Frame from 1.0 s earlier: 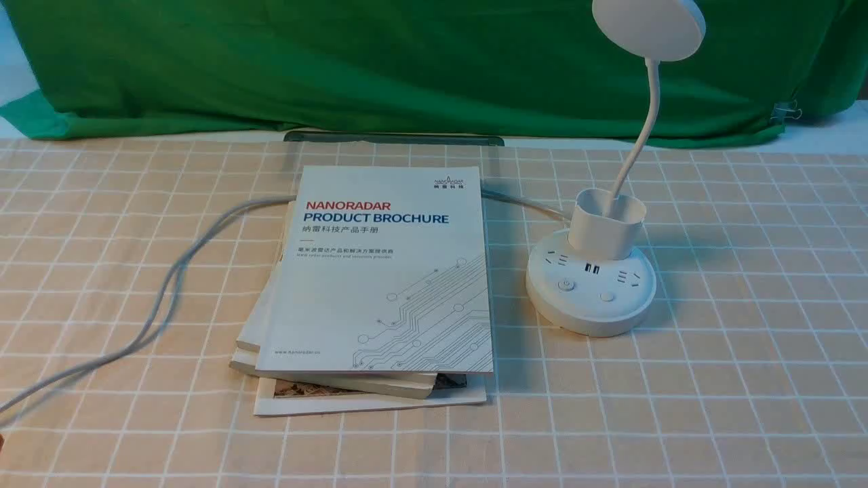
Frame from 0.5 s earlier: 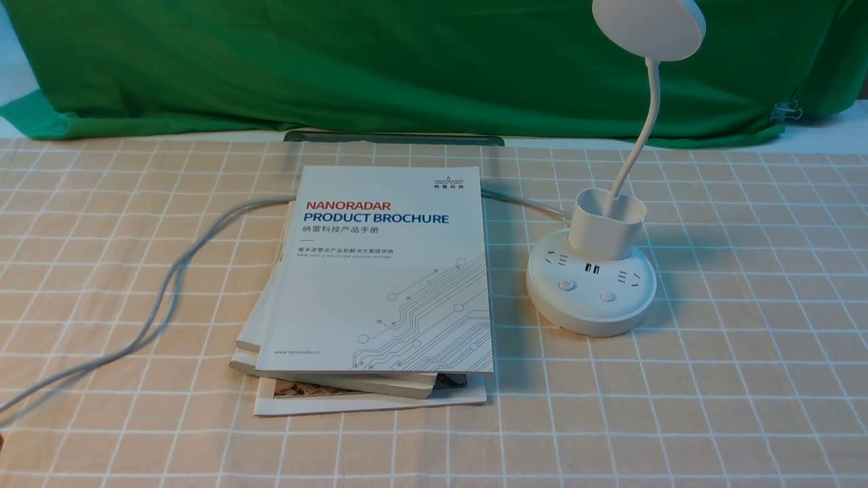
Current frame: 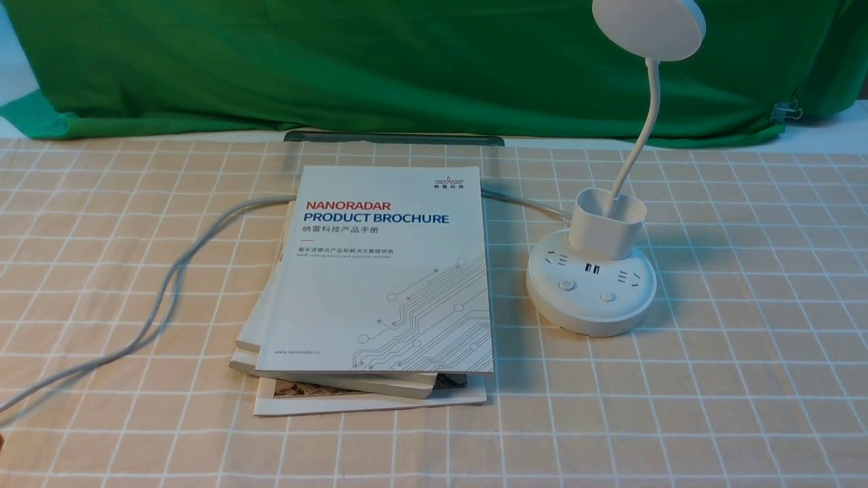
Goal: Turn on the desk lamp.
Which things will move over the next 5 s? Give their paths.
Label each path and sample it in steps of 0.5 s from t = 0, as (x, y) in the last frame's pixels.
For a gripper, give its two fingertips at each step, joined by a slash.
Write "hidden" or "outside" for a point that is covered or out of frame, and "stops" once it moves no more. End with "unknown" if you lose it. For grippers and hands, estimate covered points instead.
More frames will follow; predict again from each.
robot's right gripper: outside outside outside outside outside (724, 274)/(727, 273) (627, 294)/(630, 293) (609, 289)/(611, 288) (605, 286)/(607, 285) (604, 295)/(607, 293) (653, 208)/(656, 207)

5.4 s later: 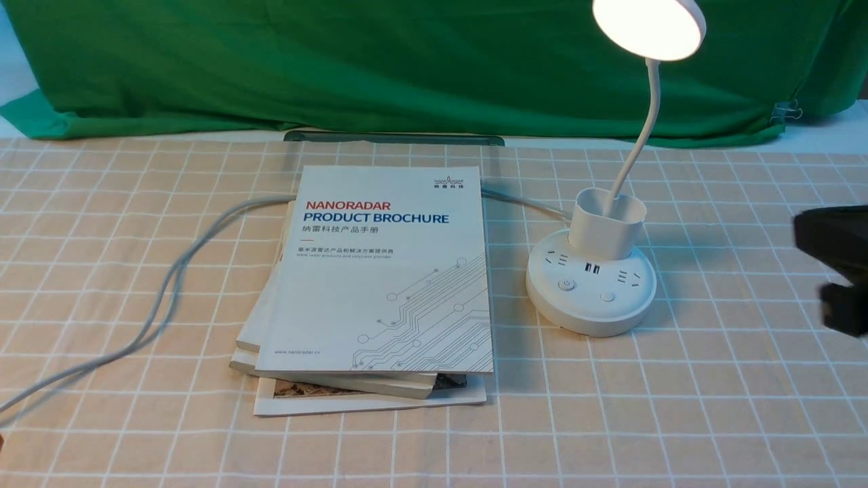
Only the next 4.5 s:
robot's right gripper: (811, 233)/(816, 231) outside outside outside outside outside stops

